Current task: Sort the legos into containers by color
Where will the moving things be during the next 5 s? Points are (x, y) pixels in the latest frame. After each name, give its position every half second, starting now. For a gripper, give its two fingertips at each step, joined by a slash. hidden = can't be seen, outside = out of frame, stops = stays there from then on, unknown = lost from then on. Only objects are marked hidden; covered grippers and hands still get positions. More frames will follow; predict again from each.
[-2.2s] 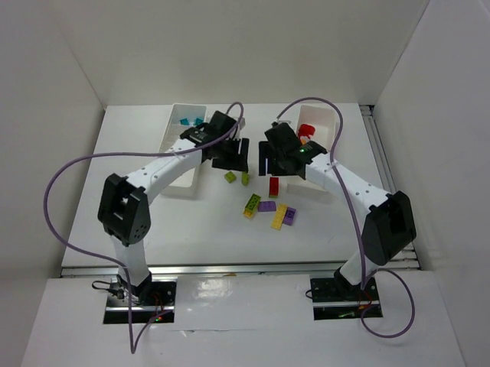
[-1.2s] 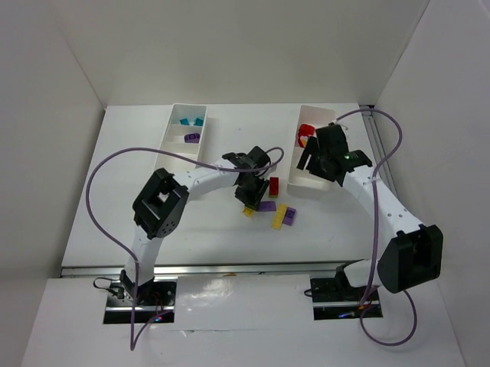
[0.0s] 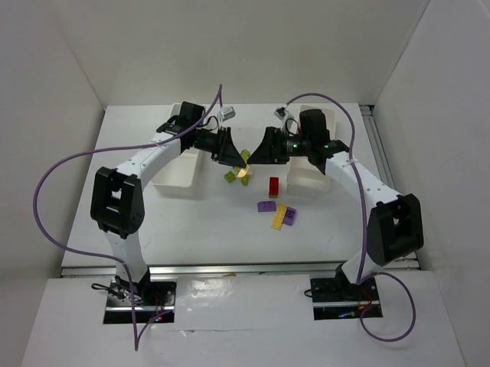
lime green rectangular brick: (242, 158) (241, 156) (238, 153) (236, 171) (233, 194) (231, 193) (231, 193) (231, 193) (228, 167) (230, 150) (237, 151)
yellow curved brick: (243, 170) (242, 168) (241, 162) (237, 179) (232, 200) (230, 200) (230, 200) (230, 200) (230, 175) (234, 158) (239, 160)
robot's left gripper: (244, 167)/(246, 166) (244, 165)/(245, 164) (240, 159)/(242, 157) (232, 173)/(239, 173) (227, 194)/(239, 197) (224, 195)/(237, 198) (224, 192)/(238, 195) (229, 192)/(235, 194) (224, 168)/(229, 168) (231, 153)/(233, 152) (235, 153)/(236, 153)
robot's right gripper: (248, 161)/(257, 161) (245, 158)/(247, 159) (250, 156)/(250, 156) (262, 164)/(270, 166) (269, 166)/(278, 169) (270, 167)/(279, 169) (270, 168)/(279, 170) (270, 168)/(279, 170) (263, 163)/(275, 165) (247, 161)/(254, 160) (240, 161)/(244, 159)

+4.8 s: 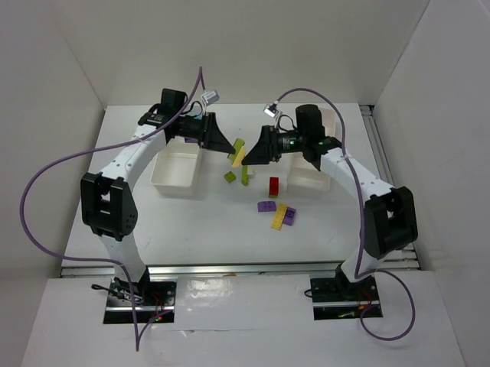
lime green rectangular brick: (236, 149) (238, 153) (231, 147) (205, 149) (178, 160) (180, 165) (182, 171) (182, 171) (182, 171) hidden hidden
yellow curved brick: (239, 158) (240, 163) (243, 169) (254, 171) (264, 169) (269, 167) (274, 165) (303, 155) (312, 158) (312, 164) (312, 164)
robot's left gripper: (234, 152)/(234, 151) (236, 156)/(237, 156) (232, 152)/(233, 152) (207, 150)/(212, 149) (171, 162)/(181, 160) (191, 159)/(211, 159) (219, 165)/(239, 168) (222, 174)/(242, 177) stops
robot's right gripper: (242, 162)/(247, 160) (238, 160)/(239, 159) (239, 162)/(242, 162) (252, 165)/(258, 166) (260, 165)/(267, 166) (257, 165)/(265, 166) (266, 164)/(275, 164) (304, 150)/(313, 152) (311, 154)/(320, 157) (304, 152)/(324, 160) (306, 148)/(325, 155)

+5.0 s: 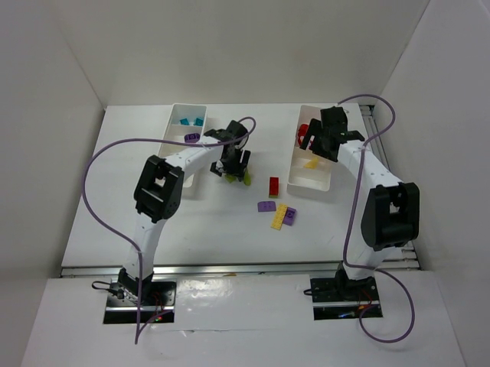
lime green square brick: (230, 177) (230, 177) (204, 176) (169, 179) stops
small lime green brick: (245, 167) (245, 167) (245, 167) (245, 167) (245, 167) hidden (234, 174) hidden (243, 171) (252, 169) hidden
lime green curved brick: (247, 178) (247, 178) (247, 178) (247, 178) (247, 178) (244, 178) (232, 174) (230, 168) (233, 167) (246, 161) (249, 150)
robot's left gripper: (222, 176)/(240, 180) (225, 175)/(235, 178) (198, 153)/(210, 153) (178, 162)/(202, 158) (188, 157)/(212, 152) (187, 153)/(209, 146) (190, 155)/(212, 147) (192, 156)/(213, 149) (193, 156)/(213, 149) (198, 154)/(217, 145) (232, 165)/(245, 156)
robot's right gripper: (306, 148)/(325, 155) (305, 148)/(325, 156) (305, 147)/(325, 155) (297, 149)/(317, 155) (243, 163)/(261, 160) (240, 176)/(253, 175) (237, 178)/(247, 177) (232, 174)/(249, 170) (231, 173)/(242, 169) (242, 176)/(247, 174) (249, 157)/(255, 156)

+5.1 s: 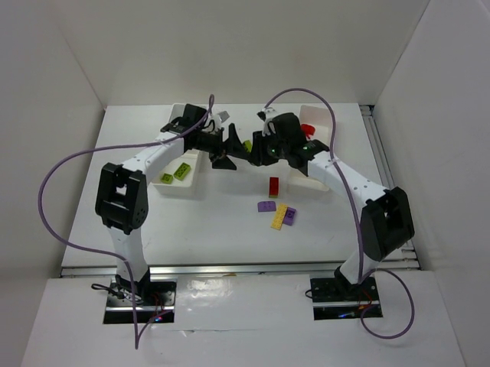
lime green curved brick: (248, 147) (249, 148) (249, 150) (249, 156) (249, 158) (244, 158) (240, 160) (242, 164) (241, 164) (241, 162) (254, 159)
small white brick: hidden hidden hidden hidden hidden hidden (244, 153) (246, 157) (246, 156) (246, 154) (259, 153)
robot's left gripper: (236, 168)/(249, 158) (242, 166)/(251, 157) (241, 158)/(249, 149) (242, 154)/(249, 145) (247, 151)/(251, 147) (240, 150)/(243, 146) stops
robot's right gripper: (249, 159)/(254, 157) (249, 160)/(255, 158) (249, 161)/(254, 159) (249, 161)/(254, 160) (248, 161)/(254, 160) (247, 159)/(263, 156) (247, 151)/(256, 151) (243, 149)/(248, 149) (244, 150)/(247, 150) (244, 152)/(247, 152) (262, 148)/(267, 149)

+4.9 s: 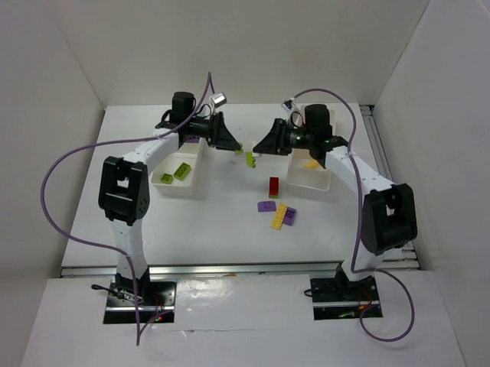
small lime green brick: (239, 149) (236, 143) (191, 146) (186, 176) (188, 181) stops
lime green curved brick: (250, 160) (267, 158) (272, 158) (268, 159) (253, 159) (250, 162) (246, 162) (217, 156) (180, 171) (176, 180) (177, 181)
small white brick: (256, 153) (273, 153) (278, 153) (274, 154) (259, 154) (255, 154) (256, 153) (278, 149) (301, 168) hidden hidden
robot's left gripper: (241, 150)/(241, 148) (240, 147)/(241, 145) (180, 146)/(188, 143) (171, 157)/(191, 151) (238, 162)/(245, 161) (249, 161)/(253, 161) (250, 162)/(252, 162) (220, 156)/(224, 155) (174, 171)/(182, 169) (175, 161)/(198, 157) (200, 152)/(222, 151)
robot's right gripper: (255, 149)/(259, 150) (271, 147)/(277, 149) (276, 149)/(283, 150) (271, 149)/(278, 150) (257, 148)/(261, 148) (252, 150)/(254, 150) (251, 150)/(254, 150) (275, 142)/(282, 144) (301, 161)/(309, 164) (300, 172)/(320, 179) (288, 187)/(304, 190)

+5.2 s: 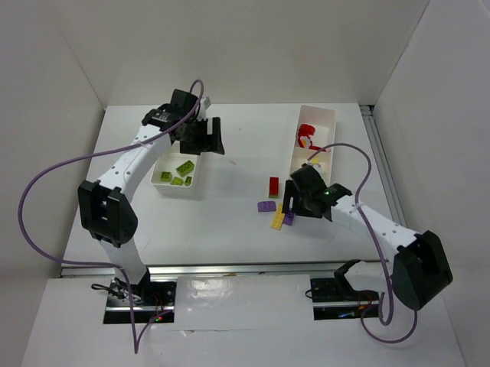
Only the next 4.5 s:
purple square brick: (289, 216) (289, 216) (284, 208) (255, 173) (205, 134) (193, 133) stops
robot's left gripper: (201, 153)/(223, 152) (203, 154)/(225, 153) (204, 156)/(225, 154) (183, 149)/(206, 145) (143, 166)/(165, 154) (142, 168)/(163, 155) (144, 168)/(165, 156) (219, 181)/(239, 187) (249, 195)/(264, 211) (253, 194)/(265, 210)
robot's right gripper: (285, 209)/(306, 212) (281, 216)/(297, 218) (283, 208)/(292, 209) (251, 172)/(259, 172) (202, 137)/(209, 136) (185, 135)/(192, 134) (193, 132)/(199, 131) (270, 143)/(287, 145) (299, 195)/(316, 201) (314, 198)/(330, 207)

